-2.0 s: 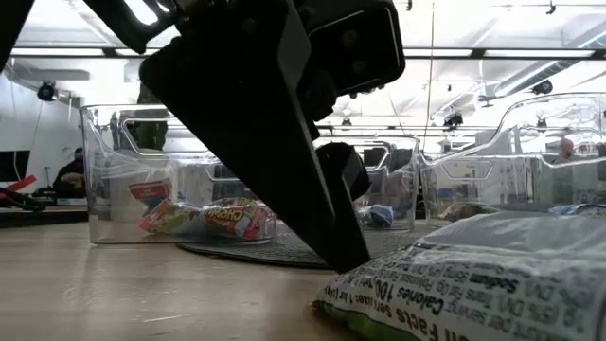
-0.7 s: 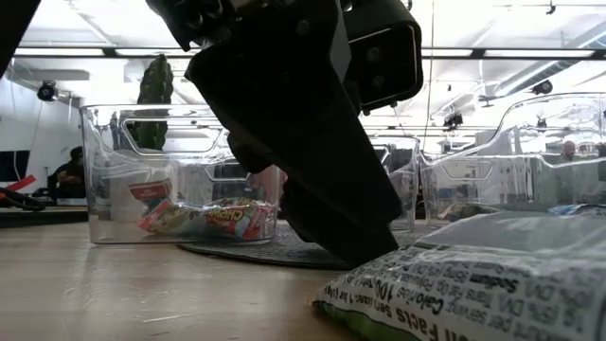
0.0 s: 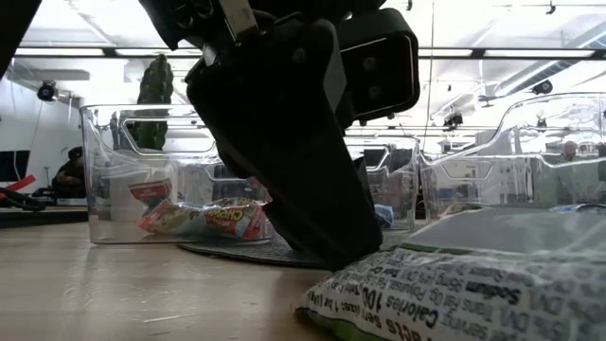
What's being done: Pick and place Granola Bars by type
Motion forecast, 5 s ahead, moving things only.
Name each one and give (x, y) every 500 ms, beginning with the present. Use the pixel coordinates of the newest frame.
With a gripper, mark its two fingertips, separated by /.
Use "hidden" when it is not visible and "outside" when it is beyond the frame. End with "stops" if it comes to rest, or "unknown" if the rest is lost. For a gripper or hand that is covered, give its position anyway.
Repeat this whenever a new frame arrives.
green and white snack bag: (483, 279) (470, 286) (508, 288) (520, 284) stops
left gripper: (362, 271)/(348, 265) (358, 274)/(350, 262) (441, 99)/(432, 89) (452, 15)/(439, 13) (480, 28)/(463, 26) (446, 81)/(472, 71) (385, 140)/(471, 119) (365, 237)/(476, 181) (387, 303)/(505, 219) (395, 338)/(523, 240) (444, 333)/(540, 233)

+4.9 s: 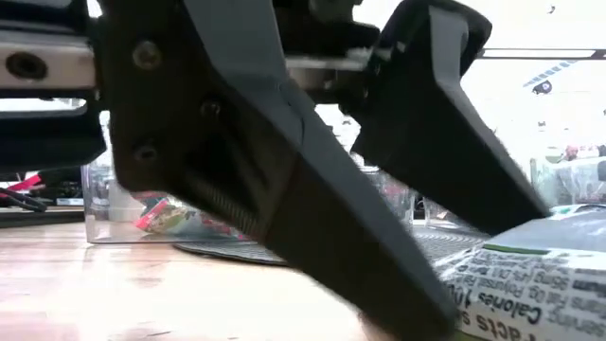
green and white snack bag: (521, 282) (521, 282) (524, 282) (535, 209) (540, 90) hidden hidden (505, 36) (512, 58) (519, 48) (518, 80)
left gripper: (443, 332)/(544, 229) (450, 339)/(519, 254) (492, 339)/(509, 260) (542, 252)/(536, 209) (563, 109)/(544, 81) outside outside (479, 52)/(477, 42) (491, 72)/(489, 61) (499, 63)/(497, 53) outside

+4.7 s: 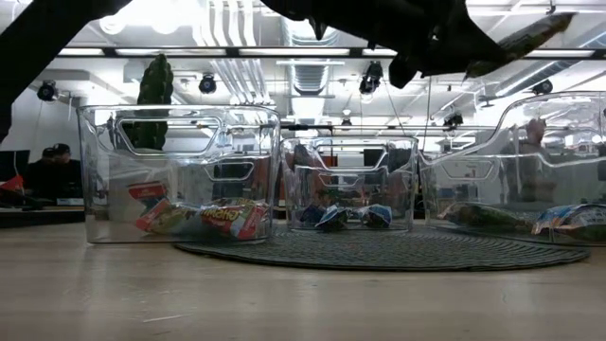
green and white snack bag: (522, 45) (516, 104) (511, 163) (507, 210) stops

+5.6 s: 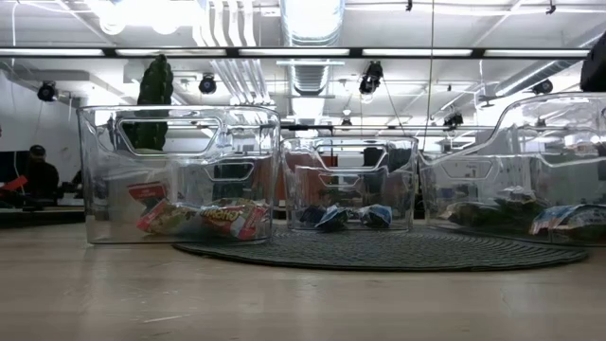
blue and white snack bag: hidden hidden hidden hidden hidden hidden (566, 17) (553, 158) (547, 215) stops
right gripper: outside outside outside outside outside outside (544, 9)/(536, 0) (530, 26)/(506, 5) outside outside outside

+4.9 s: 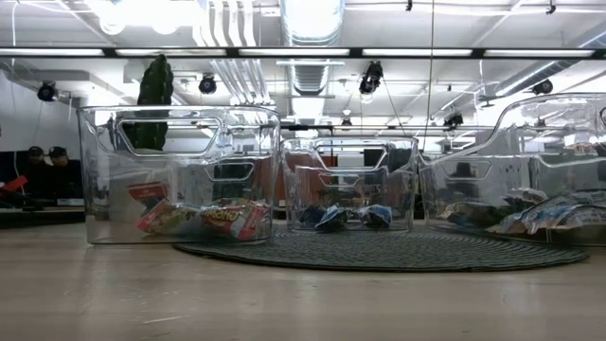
left gripper: outside outside outside (144, 0)/(144, 0) (151, 17)/(149, 11) (141, 28)/(138, 23) (144, 45)/(141, 40) (153, 66)/(151, 60) (165, 83)/(163, 78) (174, 94)/(171, 89) (168, 84)/(165, 79)
right gripper: outside outside outside outside (582, 0)/(578, 0) (579, 11)/(576, 6) (544, 37)/(544, 30) (498, 67)/(500, 61) (476, 87)/(479, 82) (475, 97)/(478, 92) (474, 97)/(477, 92)

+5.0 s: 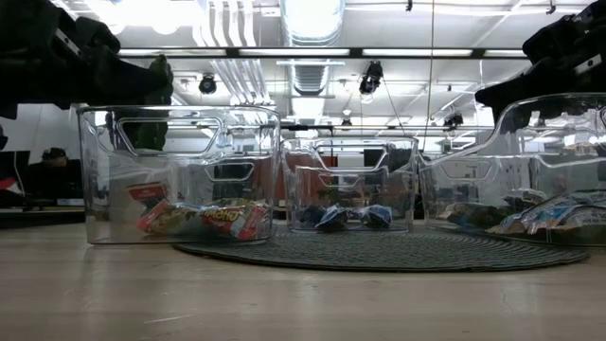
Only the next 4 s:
left gripper: (168, 83)/(165, 79) (154, 58)/(151, 53) (153, 69)/(150, 64) (152, 81)/(149, 76) stops

